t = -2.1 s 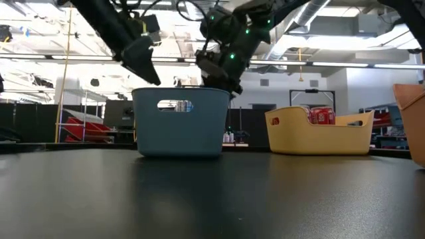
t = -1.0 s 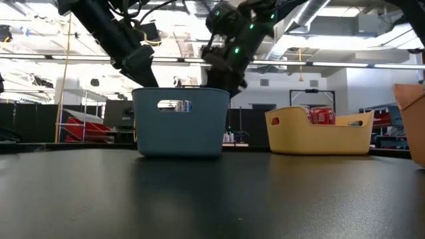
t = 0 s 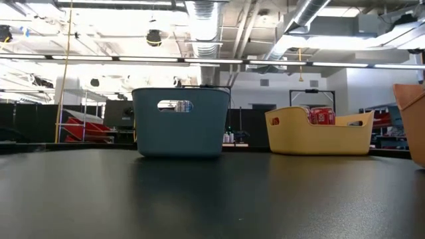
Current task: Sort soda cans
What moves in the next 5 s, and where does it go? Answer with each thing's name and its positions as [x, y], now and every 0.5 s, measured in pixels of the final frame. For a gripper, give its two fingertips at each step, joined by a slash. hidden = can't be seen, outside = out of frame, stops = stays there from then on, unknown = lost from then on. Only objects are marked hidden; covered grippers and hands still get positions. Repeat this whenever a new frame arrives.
blue and silver soda can: hidden hidden hidden hidden hidden hidden [241, 32] [200, 25] [197, 24] [181, 3] [184, 3]
left gripper: outside outside outside outside outside outside [204, 6]/[165, 46] [208, 19]/[164, 48] [213, 27]/[166, 49] [207, 0]/[156, 17] [209, 0]/[154, 17]

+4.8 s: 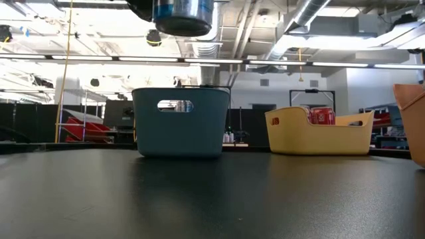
blue and silver soda can: [184, 3] [185, 1] [185, 0] [184, 1] [188, 6] [189, 11] [186, 11] [182, 10] [177, 26] [174, 66] [170, 93]
left gripper: [209, 0]/[154, 17] [208, 0]/[153, 18] [207, 0]/[152, 19] [199, 0]/[153, 19] [189, 0]/[157, 19] outside outside outside [184, 2]/[176, 9] [183, 39]/[177, 43] [178, 72]/[174, 74]
right gripper: outside outside outside outside outside outside outside [196, 0]/[202, 3] outside [228, 0]/[230, 5] [223, 9]/[225, 15]

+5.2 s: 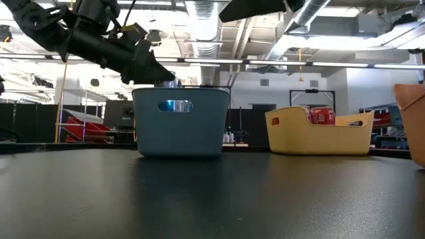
blue and silver soda can: [168, 98] [170, 113] [174, 121] stops
left gripper: [175, 78]/[172, 80] [182, 94]/[174, 94] [194, 92]/[178, 94] [179, 49]/[168, 58] [157, 27]/[149, 39] [153, 27]/[145, 39] [153, 28]/[145, 41] stops
right gripper: [219, 15]/[222, 22] [253, 4]/[255, 11] [271, 1]/[272, 10] [277, 30]/[290, 38] [274, 80]/[290, 83] [276, 91]/[288, 92] [304, 86]/[314, 86] [338, 95]/[347, 93] [342, 106]/[348, 107] [347, 118]/[350, 121] [351, 124]/[355, 127]

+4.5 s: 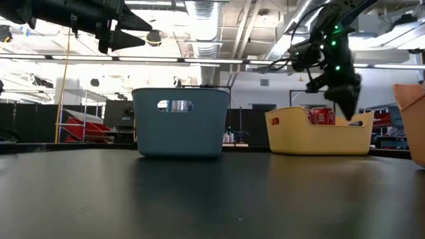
yellow plastic basket: [319, 132] [324, 132] [329, 132] [325, 131] [321, 130] [321, 129] [321, 129] [318, 129] [306, 128] [298, 127] [297, 127]
left gripper: [153, 29]/[146, 43] [153, 29]/[146, 43] [153, 29]/[146, 43] [153, 27]/[146, 42] [153, 27]/[146, 42] [153, 28]/[146, 43] [153, 29]/[146, 43] [153, 29]/[146, 43] [153, 29]/[146, 44] [148, 48]/[141, 61] [134, 73]/[129, 80]
right gripper: [347, 118]/[350, 121] [351, 124]/[355, 127] [356, 130]/[360, 133] [328, 123]/[331, 126] [287, 91]/[292, 95] [316, 89]/[320, 91] [345, 105]/[349, 105] [342, 120]/[346, 121] [336, 114]/[340, 114] [330, 114]/[333, 115] [320, 120]/[324, 121]

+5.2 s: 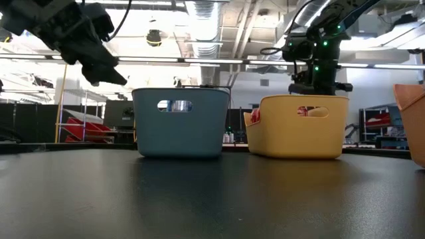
blue and silver soda can: [175, 122] [174, 122] [178, 122] [182, 123] [168, 123] [159, 123] [154, 123] [147, 124] stops
blue plastic basket: [181, 122] [178, 122] [181, 122] [185, 123] [174, 123] [165, 123] [157, 123] [149, 124] [146, 124] stops
yellow plastic basket: [297, 127] [269, 126] [268, 126] [269, 126] [260, 126] [249, 125] [238, 125] [231, 125] [226, 125] stops
left gripper: [127, 82]/[124, 85] [129, 99]/[126, 102] [139, 100]/[136, 104] [144, 110]/[141, 115] [137, 118]/[133, 123] [131, 123]/[126, 129] [124, 125]/[119, 130] [119, 128]/[115, 132] [113, 126]/[110, 130] [103, 113]/[97, 118] [110, 91]/[104, 101]
right gripper: [317, 122]/[321, 123] [298, 119]/[302, 120] [290, 118]/[294, 118] [290, 118]/[294, 118] [286, 118]/[290, 118] [276, 123]/[280, 124] [263, 130]/[267, 132] [259, 128]/[263, 129] [256, 126]/[260, 128] [261, 111]/[265, 112] [278, 85]/[281, 88]

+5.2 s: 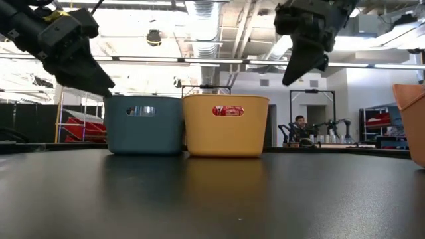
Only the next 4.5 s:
orange plastic basket: [417, 124] [417, 124] [417, 124] [417, 124] [417, 124] [417, 124] [417, 124] [416, 124] [394, 113] [375, 104]
left gripper: [115, 85]/[110, 96] [124, 78]/[118, 88] [121, 84]/[114, 93] [125, 85]/[117, 93] [129, 87]/[120, 93] [127, 87]/[119, 94] [121, 95]/[112, 103] [122, 94]/[113, 102] [125, 84]/[120, 94] [128, 76]/[125, 87]
right gripper: [282, 82]/[286, 86] [258, 110]/[261, 114] [286, 94]/[290, 98] [356, 58]/[362, 62] [402, 37]/[409, 39] [416, 63]/[424, 63] [416, 79]/[424, 78] [418, 90]/[424, 88] [373, 87]/[382, 86] [335, 83]/[345, 83]

